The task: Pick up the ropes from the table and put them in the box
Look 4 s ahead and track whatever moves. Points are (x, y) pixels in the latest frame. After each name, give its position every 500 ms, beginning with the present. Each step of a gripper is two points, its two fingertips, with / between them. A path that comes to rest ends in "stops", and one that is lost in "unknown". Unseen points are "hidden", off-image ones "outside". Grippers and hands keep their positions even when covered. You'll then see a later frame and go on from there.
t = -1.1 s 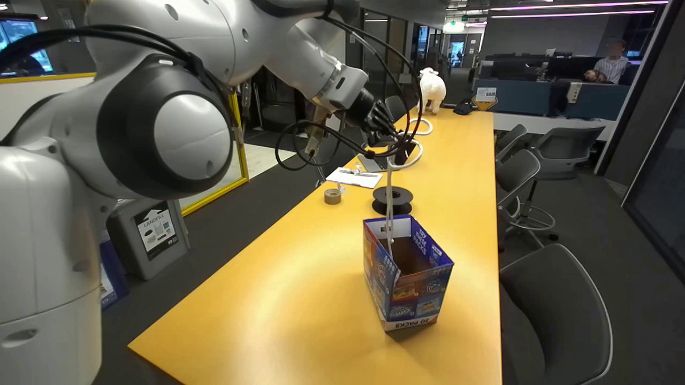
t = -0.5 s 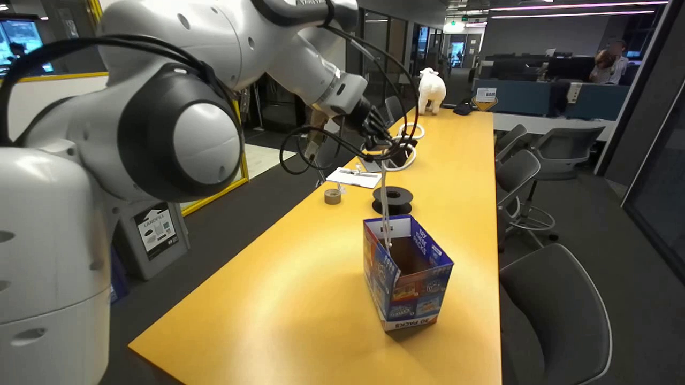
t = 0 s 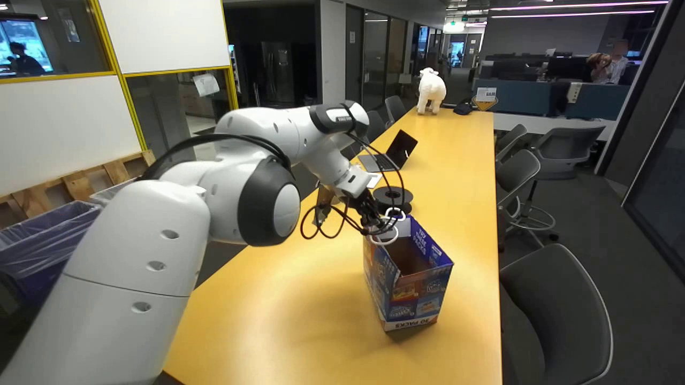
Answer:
white rope: (390, 237) (396, 245) (394, 237) (398, 241) (400, 261) hidden hidden hidden hidden
gripper: (383, 227)/(383, 226) (391, 240)/(390, 239) (390, 226)/(390, 225) (397, 228)/(397, 227) (398, 233)/(397, 223) (385, 231)/(376, 213) (371, 241)/(357, 223) (346, 272)/(330, 254) (336, 275)/(317, 256)

